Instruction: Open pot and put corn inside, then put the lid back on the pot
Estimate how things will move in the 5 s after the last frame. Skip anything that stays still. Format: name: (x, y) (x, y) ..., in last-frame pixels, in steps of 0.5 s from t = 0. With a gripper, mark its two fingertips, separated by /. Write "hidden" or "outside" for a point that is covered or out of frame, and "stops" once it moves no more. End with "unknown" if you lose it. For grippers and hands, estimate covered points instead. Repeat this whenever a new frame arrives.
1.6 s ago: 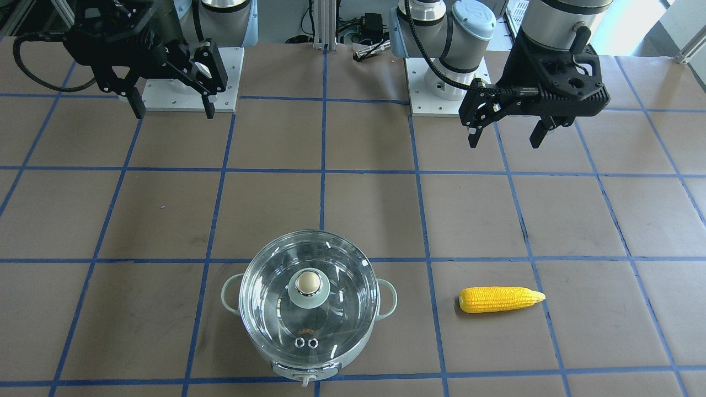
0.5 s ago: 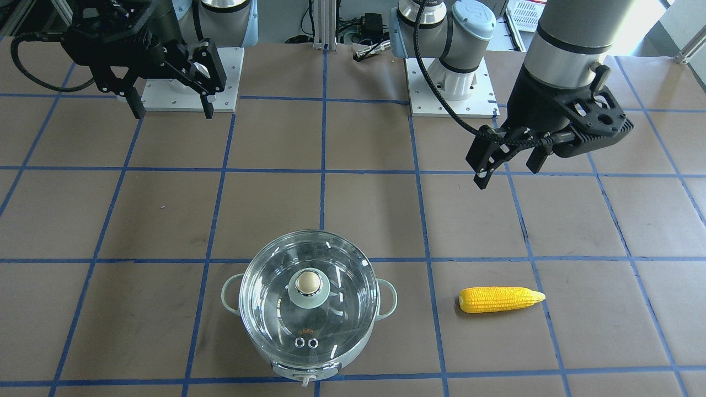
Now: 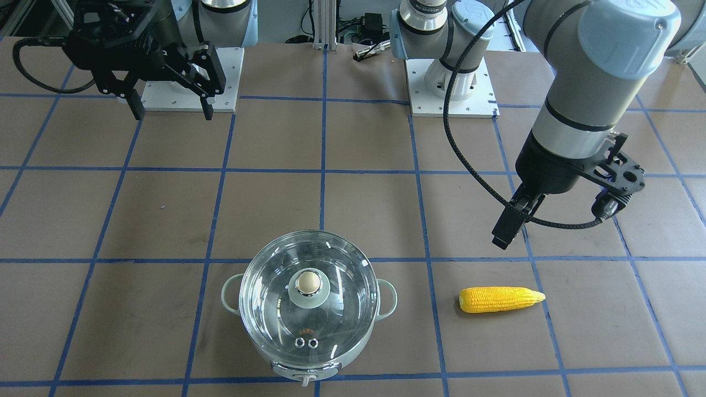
glass pot lid: (309, 293) (309, 293) (309, 293) (309, 293) (309, 293) (309, 293) (309, 293) (307, 292) (272, 262) (226, 219) (196, 179)
yellow corn cob: (501, 299) (501, 299) (501, 299) (501, 299) (501, 299) (501, 299) (501, 299) (501, 300) (509, 297) (522, 296) (511, 300)
robot's left gripper: (525, 211)/(500, 245) (543, 231)/(540, 274) (521, 258)/(521, 302) (509, 283)/(514, 326) (501, 286)/(508, 329) (495, 286)/(502, 328) (493, 284)/(500, 325) (491, 294)/(495, 315) (493, 290)/(497, 306) (512, 289)/(518, 306) (504, 296)/(511, 314)
robot's right gripper: (209, 122)/(145, 120) (221, 137)/(159, 137) (276, 237)/(217, 237) (326, 301)/(274, 297) (329, 302)/(280, 299) (326, 299)/(284, 296) (319, 296)/(291, 295) (319, 295)/(291, 293) (299, 267)/(269, 266) (234, 208)/(201, 208) (204, 161)/(171, 160)

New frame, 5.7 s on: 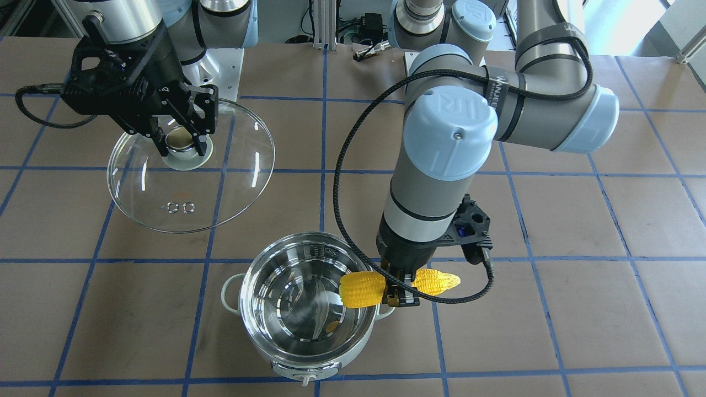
glass pot lid: (191, 167) (188, 165) (181, 161) (174, 156) (169, 153) (170, 155) (182, 170) (259, 242) (283, 272) (300, 293) (305, 291)
yellow corn cob: (398, 286) (340, 291) (331, 295) (322, 298) (313, 298) (305, 292) stops
robot's left gripper: (388, 284)/(392, 302) (328, 289)/(330, 306) (313, 292)/(315, 308) (307, 297)/(308, 313) (308, 284)/(311, 324) (313, 263)/(316, 311) (371, 209)/(373, 257) (480, 195)/(478, 242) (508, 181)/(482, 220) (510, 185)/(469, 214) (520, 181)/(465, 196)
robot's right gripper: (202, 154)/(169, 154) (200, 153)/(167, 153) (188, 145)/(155, 145) (180, 143)/(147, 143) (179, 143)/(146, 143) (179, 143)/(146, 142) (193, 156)/(159, 158) (272, 228)/(239, 231) (306, 286)/(276, 286) (309, 294)/(280, 292) (321, 291)/(292, 290)

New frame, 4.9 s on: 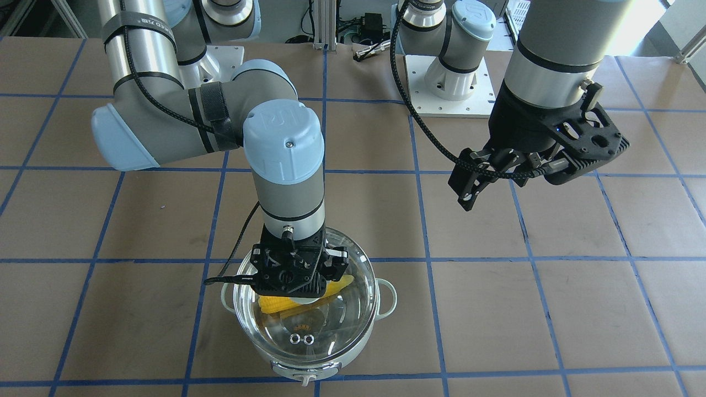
robot's left gripper: (517, 183)/(466, 203) (526, 172)/(465, 177) (525, 171)/(462, 172) (514, 167)/(452, 164) (508, 165)/(448, 161) (507, 164)/(447, 160) (505, 163)/(445, 159) stops

